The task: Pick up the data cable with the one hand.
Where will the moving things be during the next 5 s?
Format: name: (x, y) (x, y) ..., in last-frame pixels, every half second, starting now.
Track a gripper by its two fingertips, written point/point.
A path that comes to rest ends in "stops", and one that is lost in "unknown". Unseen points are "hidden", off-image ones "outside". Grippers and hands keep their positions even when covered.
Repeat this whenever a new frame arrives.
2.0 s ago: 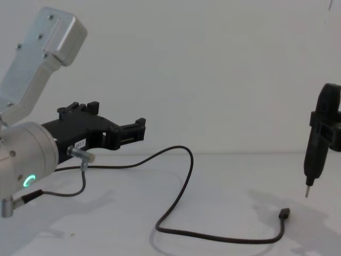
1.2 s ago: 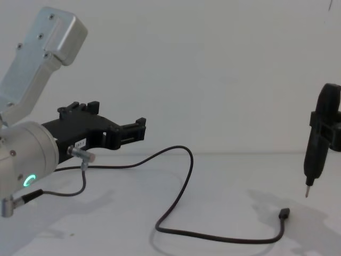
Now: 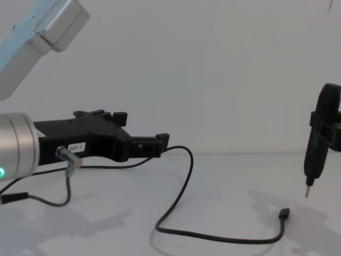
black data cable: (176, 189) (176, 189) (176, 189) (176, 189) (176, 189) (176, 189) (176, 190) (170, 187) (168, 186) (168, 182) (167, 168)
black voltage tester pen: (321, 136) (321, 136) (321, 136) (321, 136) (321, 136) (321, 136) (321, 136) (321, 136) (321, 136) (329, 116) (338, 87)
left gripper: (122, 119)/(165, 142) (145, 139)/(181, 171) (170, 164)/(204, 204) (196, 191)/(229, 239) (210, 205)/(246, 250) (220, 216)/(260, 255) (228, 226)/(259, 255) (235, 235)/(248, 248) (237, 238)/(244, 245) (237, 227)/(243, 235) (233, 198)/(239, 206)
right gripper: (314, 121)/(324, 117) (314, 121)/(324, 117) (314, 121)/(324, 117) (314, 121)/(324, 117) (314, 121)/(324, 117) (314, 121)/(324, 117) (314, 121)/(324, 117) (314, 121)/(324, 117) (314, 121)/(324, 117) (325, 99)/(336, 97) outside

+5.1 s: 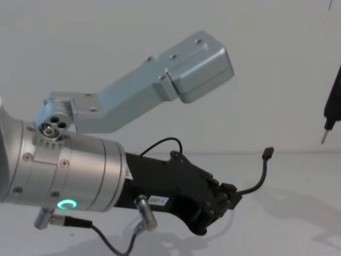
black data cable: (166, 164) (166, 158) stops
black voltage tester pen: (340, 82) (339, 54) (329, 35) (303, 45) (286, 51) (282, 62) (286, 73) (291, 75) (298, 66) stops
left gripper: (232, 191)/(238, 199) (232, 180)/(238, 188) (232, 176)/(238, 184) stops
right gripper: outside outside outside (322, 25)/(316, 21) (301, 41)/(298, 35) (293, 55)/(291, 49) (296, 65)/(295, 58) (302, 66)/(300, 59) (309, 57)/(307, 51) stops

